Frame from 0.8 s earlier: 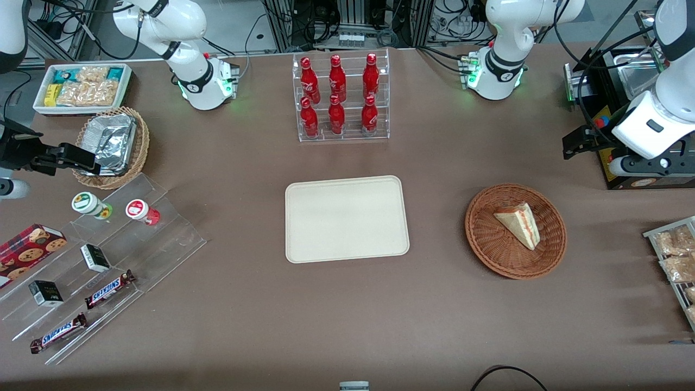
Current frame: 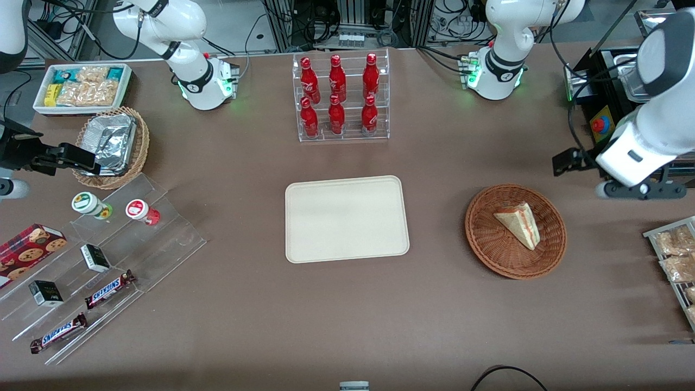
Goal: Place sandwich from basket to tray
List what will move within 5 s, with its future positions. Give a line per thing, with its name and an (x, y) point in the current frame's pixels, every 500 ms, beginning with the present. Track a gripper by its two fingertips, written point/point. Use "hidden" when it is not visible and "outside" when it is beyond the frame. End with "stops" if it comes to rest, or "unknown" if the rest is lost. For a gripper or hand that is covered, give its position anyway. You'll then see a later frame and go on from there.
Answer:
triangular sandwich: (519, 224) (519, 224) (519, 224) (519, 224) (519, 224) (521, 223) (523, 221) (500, 218) (461, 215) (404, 211) (362, 211)
gripper: (556, 173)/(598, 174) (535, 203)/(572, 201) (526, 211)/(559, 203) (520, 214)/(546, 199) (517, 217)/(540, 200) (510, 222)/(532, 205) (517, 218)/(527, 209) (520, 209)/(526, 204) (465, 201)/(470, 199) (402, 191)/(407, 191) (352, 191)/(356, 191)

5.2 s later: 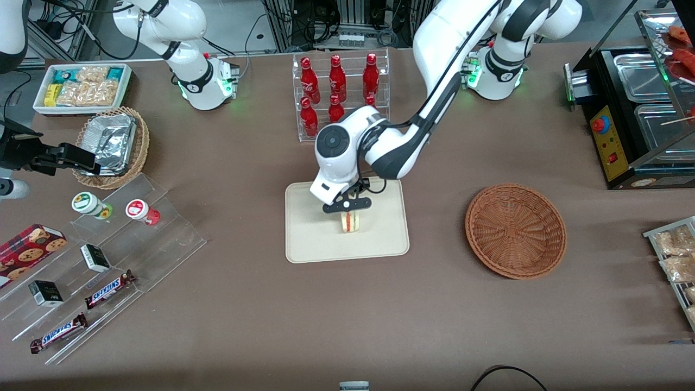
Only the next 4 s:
gripper: (346, 197)/(351, 196) (349, 202)/(354, 202) (351, 204)/(355, 203) (342, 208)/(360, 205) (341, 211)/(372, 205) (378, 215)/(413, 214) (446, 219)/(483, 220) (509, 197)/(549, 200) (555, 169)/(596, 168)

